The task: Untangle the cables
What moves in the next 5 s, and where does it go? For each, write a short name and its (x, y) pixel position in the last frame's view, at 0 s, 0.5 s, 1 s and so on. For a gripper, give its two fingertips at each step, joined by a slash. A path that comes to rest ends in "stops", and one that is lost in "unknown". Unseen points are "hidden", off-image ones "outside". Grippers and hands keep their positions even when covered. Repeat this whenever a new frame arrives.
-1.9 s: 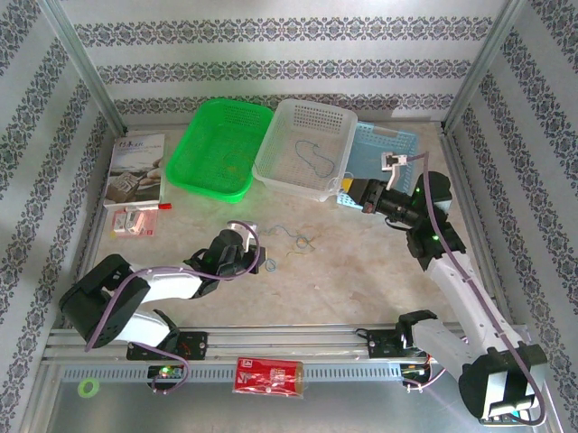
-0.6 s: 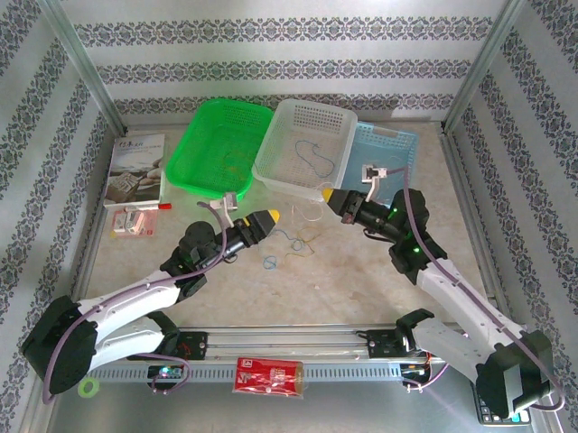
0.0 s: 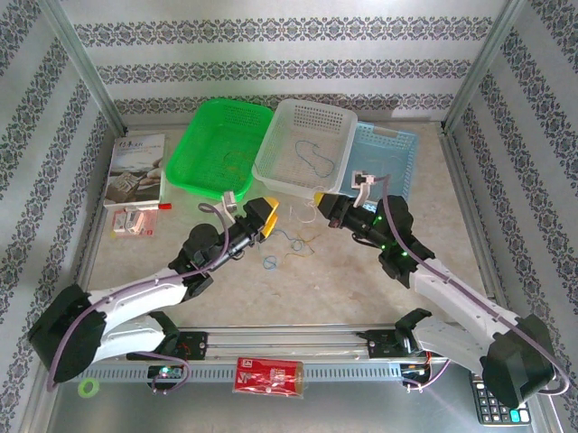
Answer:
white cable: (306, 207) (303, 210) (302, 210) (302, 210) (300, 209) (296, 207) (295, 211) (298, 215) (289, 211) (288, 207) (284, 207)
robot's left gripper: (276, 214)/(277, 202) (286, 217)/(286, 203) (285, 211)/(284, 201) (287, 209)/(285, 197) (288, 204)/(287, 200) (283, 199)/(282, 199) (271, 186)/(271, 186) (278, 173)/(278, 173) (279, 175)/(279, 175) (274, 171)/(274, 171) (271, 171)/(271, 171)
robot's right gripper: (315, 196)/(315, 196) (307, 200)/(307, 200) (309, 200)/(309, 200) (308, 201)/(308, 201) (307, 201)/(307, 201) (309, 203)/(310, 203) (316, 225)/(317, 225) (313, 234)/(320, 235) (305, 226)/(314, 226) (300, 231)/(310, 231) (295, 231)/(304, 231)

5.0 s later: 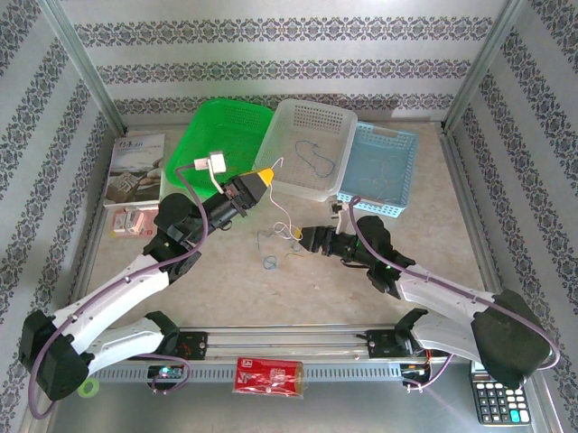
white cable: (284, 207) (285, 209) (284, 205) (282, 200) (280, 203) (280, 201) (281, 194) (282, 186) (280, 180) (296, 176) (359, 159)
robot's left gripper: (271, 171)/(271, 171) (272, 171)/(272, 171) (272, 171)/(272, 171) (269, 169)/(269, 169) (263, 167)/(263, 167) (264, 164)/(264, 164) (265, 155)/(265, 155) (267, 151)/(267, 151) (248, 142)/(248, 142) (236, 162)/(236, 163) (229, 178)/(236, 182)
robot's right gripper: (295, 231)/(305, 231) (288, 228)/(294, 229) (285, 227)/(288, 227) (291, 222)/(291, 222) (296, 220)/(299, 222) (294, 221)/(296, 223) (293, 219)/(294, 221) (289, 219)/(290, 220) (311, 217)/(311, 217) (332, 175)/(332, 175) (369, 101)/(370, 102)

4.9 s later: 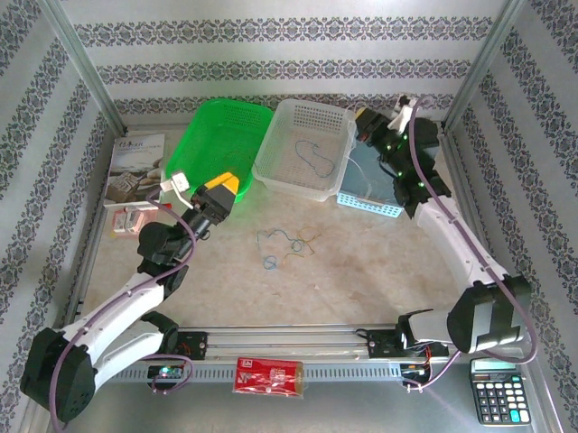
white cable: (358, 158) (365, 163) (372, 168) (374, 174) stops
blue cable: (283, 246) (283, 246) (283, 246) (283, 246) (283, 246) (283, 246) (283, 247) (283, 247) (283, 247) (281, 248) (277, 223)
robot's left gripper: (230, 174)/(236, 178) (226, 183)/(234, 187) (228, 188)/(239, 189) (227, 196)/(240, 194) (221, 217)/(243, 212) (232, 235)/(252, 232) (247, 244)/(261, 243) (244, 235)/(262, 234) (247, 236)/(266, 235) (262, 240)/(263, 240) (264, 205)/(264, 205)
robot's right gripper: (361, 111)/(361, 112) (396, 95)/(396, 95) (400, 116)/(400, 116) (377, 143)/(390, 151) (359, 134)/(373, 140) (288, 211)/(303, 210) (285, 235)/(299, 233) (287, 239)/(299, 238) (289, 240)/(301, 239) (290, 242)/(302, 241) (296, 234)/(308, 233)

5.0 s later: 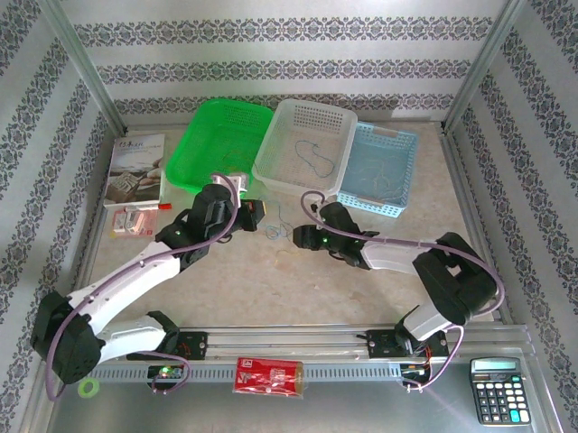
blue cable: (277, 223) (274, 216) (274, 203) (275, 199) (277, 197) (280, 194) (282, 192) stops
yellow cable: (296, 240) (293, 238) (288, 229) (287, 230) (292, 229) (292, 230) (293, 232) (296, 238) (297, 244) stops
robot's left gripper: (264, 205)/(264, 205) (262, 202)/(263, 202) (266, 187)/(266, 187) (267, 182)/(267, 182) (268, 180)/(268, 180) (270, 176)/(270, 176) stops
robot's right gripper: (296, 234)/(308, 234) (303, 213)/(315, 213) (287, 234)/(297, 234) (287, 234)/(297, 234) (304, 233)/(315, 233) (306, 230)/(318, 227) (289, 226)/(300, 222) (288, 219)/(288, 219) (300, 240)/(301, 240) (300, 225)/(310, 224) (303, 219)/(314, 215)

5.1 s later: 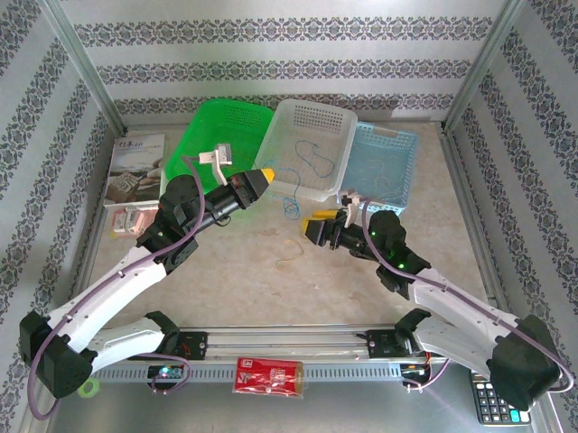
blue cable: (285, 191) (285, 191) (285, 188) (289, 185) (301, 184) (296, 160) (276, 149) (289, 143) (278, 152) (267, 162) (266, 168)
robot's left gripper: (272, 172)/(273, 172) (273, 171)/(273, 171) (273, 170)/(273, 170) (274, 172)/(275, 172) (280, 199)/(281, 199) (283, 208)/(285, 209) (273, 212)/(281, 215) (255, 216)/(273, 230) (255, 201)/(273, 223) (267, 193)/(282, 214) (283, 202)/(288, 209)
robot's right gripper: (302, 220)/(313, 215) (296, 225)/(307, 217) (286, 219)/(297, 211) (307, 191)/(307, 191) (328, 144)/(328, 144) (301, 121)/(301, 121) (294, 117)/(294, 117) (297, 123)/(297, 123) (284, 146)/(284, 146) (267, 165)/(267, 165) (268, 147)/(268, 147)

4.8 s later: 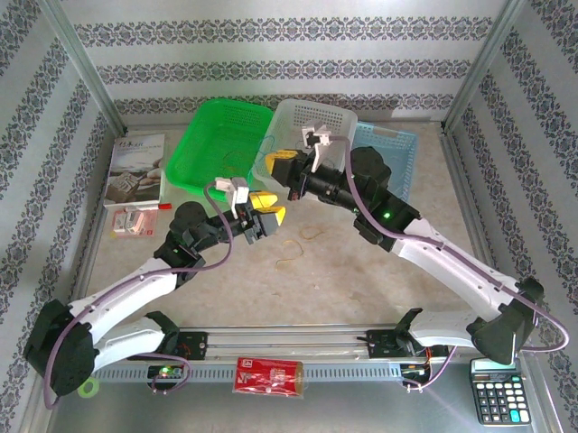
blue cable: (260, 168) (274, 169) (282, 165) (293, 154) (299, 118) (303, 105) (300, 127) (297, 141) stops
robot's left gripper: (277, 198)/(284, 209) (286, 203)/(289, 208) (290, 208)/(293, 211) (293, 216)/(295, 218) (287, 222)/(292, 226) (261, 208)/(274, 217) (247, 207)/(265, 215) (245, 209)/(266, 215) (239, 219)/(264, 223) stops
robot's right gripper: (266, 159)/(266, 159) (269, 140)/(269, 140) (276, 122)/(276, 122) (291, 95)/(291, 95) (315, 72)/(315, 72) (318, 73)/(318, 73) (305, 116)/(316, 120) (304, 124)/(316, 128) (293, 210)/(306, 211) (294, 253)/(310, 255) (292, 254)/(303, 256)

